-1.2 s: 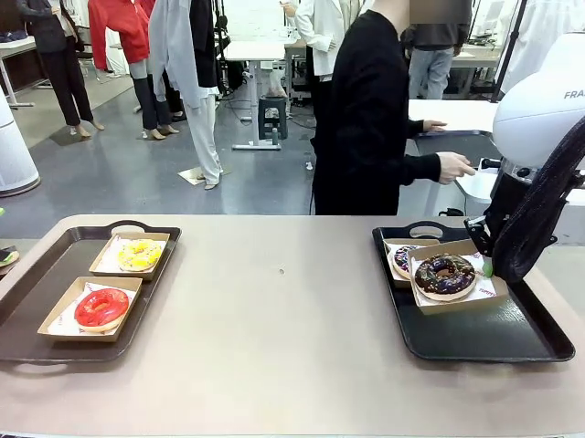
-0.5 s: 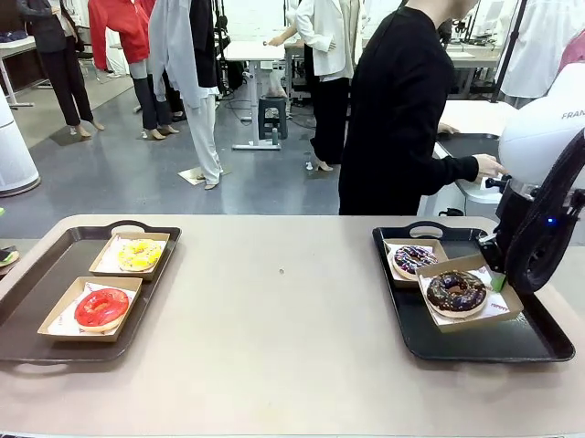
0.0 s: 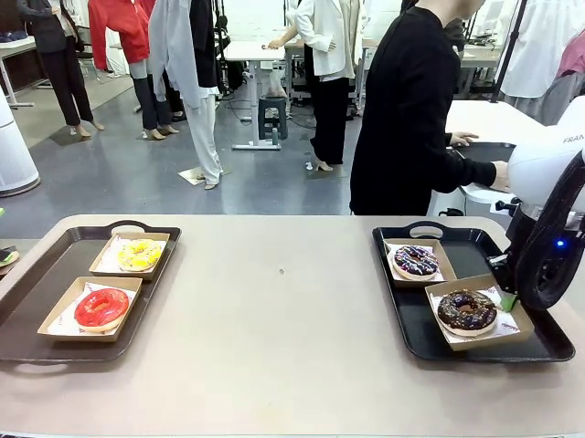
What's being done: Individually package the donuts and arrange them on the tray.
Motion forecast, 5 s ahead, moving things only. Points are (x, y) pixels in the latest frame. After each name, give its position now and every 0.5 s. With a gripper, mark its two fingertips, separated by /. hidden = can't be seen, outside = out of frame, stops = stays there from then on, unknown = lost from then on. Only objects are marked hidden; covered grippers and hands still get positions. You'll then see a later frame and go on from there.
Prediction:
robot's right gripper: (507, 308)/(507, 308) (502, 308)/(501, 308) (498, 311)/(497, 310) (508, 308)/(488, 306) (514, 307)/(484, 303) (525, 305)/(478, 298) (528, 304)/(481, 297) (527, 305)/(480, 298) (527, 305)/(480, 298) (527, 305)/(480, 298) (517, 258)/(486, 235)

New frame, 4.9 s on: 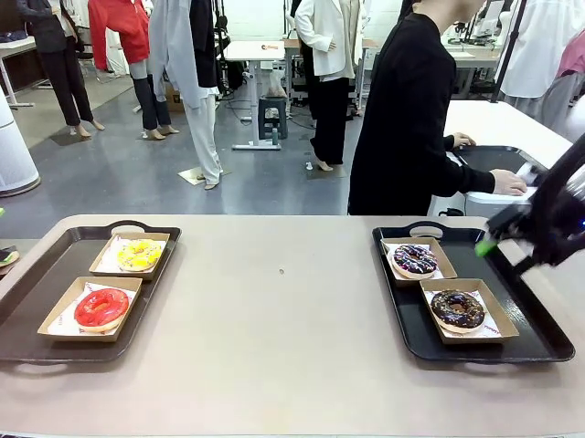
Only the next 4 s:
robot's right gripper: (515, 277)/(479, 259) (555, 209)/(560, 164) (575, 248)/(583, 205) stops

